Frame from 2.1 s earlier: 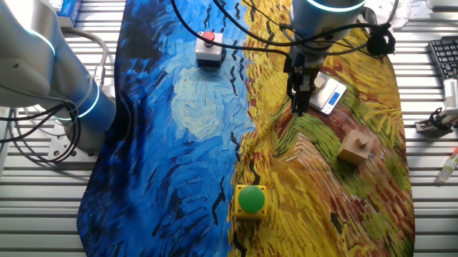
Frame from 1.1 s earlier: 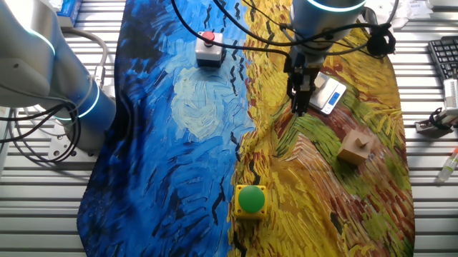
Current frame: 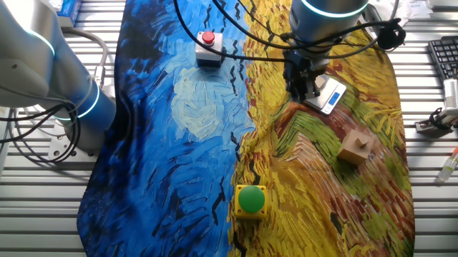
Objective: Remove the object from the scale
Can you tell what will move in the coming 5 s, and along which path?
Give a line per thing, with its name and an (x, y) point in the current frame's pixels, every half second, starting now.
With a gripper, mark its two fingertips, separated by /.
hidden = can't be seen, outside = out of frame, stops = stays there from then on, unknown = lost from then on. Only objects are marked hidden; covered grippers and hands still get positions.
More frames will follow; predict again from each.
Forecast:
gripper: (290, 89)/(294, 101) (293, 93)/(293, 93) (294, 91)/(294, 91) (300, 86)/(300, 86) (311, 78)/(311, 78) (318, 76)/(318, 76) (320, 78)/(320, 78) (320, 76)/(320, 76) (316, 77)/(318, 79) (313, 73)/(321, 84) (312, 74)/(320, 85)

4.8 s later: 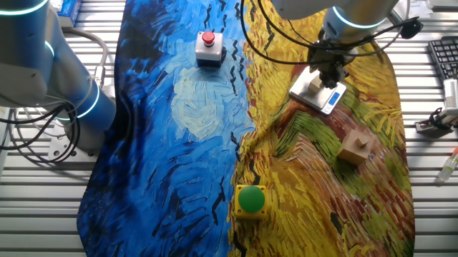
gripper: (313, 74)/(321, 85) (312, 74)/(320, 85) (312, 76)/(320, 86) (312, 76)/(321, 86) (312, 76)/(322, 86) (313, 76)/(323, 86) (313, 76)/(322, 86) (316, 80)/(319, 83) (318, 81)/(318, 81) (320, 83)/(322, 85) (320, 76)/(330, 86)

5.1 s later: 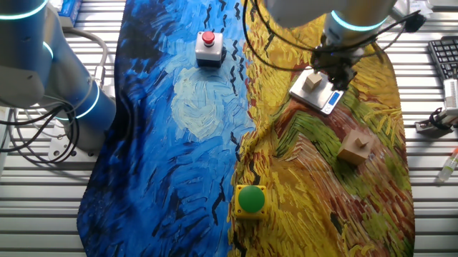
gripper: (321, 74)/(331, 84) (318, 64)/(338, 85) stops

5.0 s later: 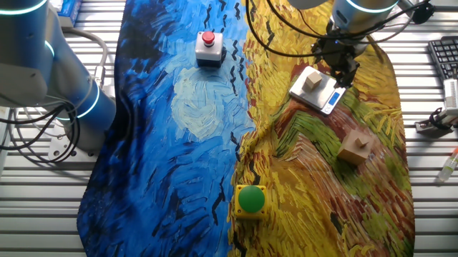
gripper: (318, 64)/(336, 86) (318, 66)/(335, 85) (319, 68)/(333, 84) (319, 68)/(333, 84) (314, 60)/(333, 81) (312, 62)/(328, 81) (312, 67)/(326, 82) (311, 69)/(324, 85) (312, 73)/(321, 84) (315, 75)/(321, 82) (318, 84)/(324, 91)

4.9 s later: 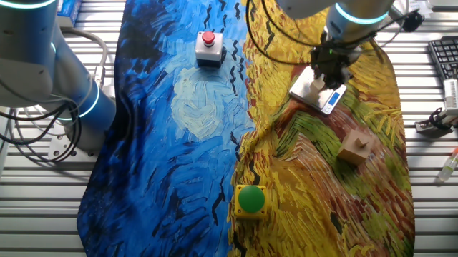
small wooden cube: (318, 86) (318, 95) (317, 107) (316, 115) (314, 119) stops
gripper: (318, 81)/(324, 87) (318, 94)/(324, 101) (316, 105)/(323, 113) (314, 111)/(320, 119) (313, 115)/(320, 122) (313, 116)/(320, 123) stops

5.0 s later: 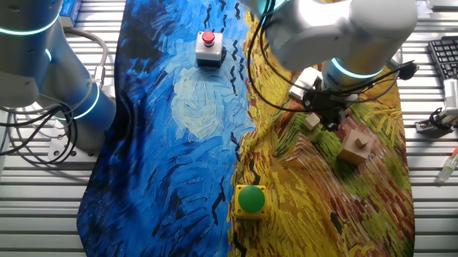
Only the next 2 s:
gripper: (310, 116)/(320, 126) (307, 109)/(327, 130) (312, 99)/(330, 120) (317, 92)/(326, 104) (318, 78)/(318, 78)

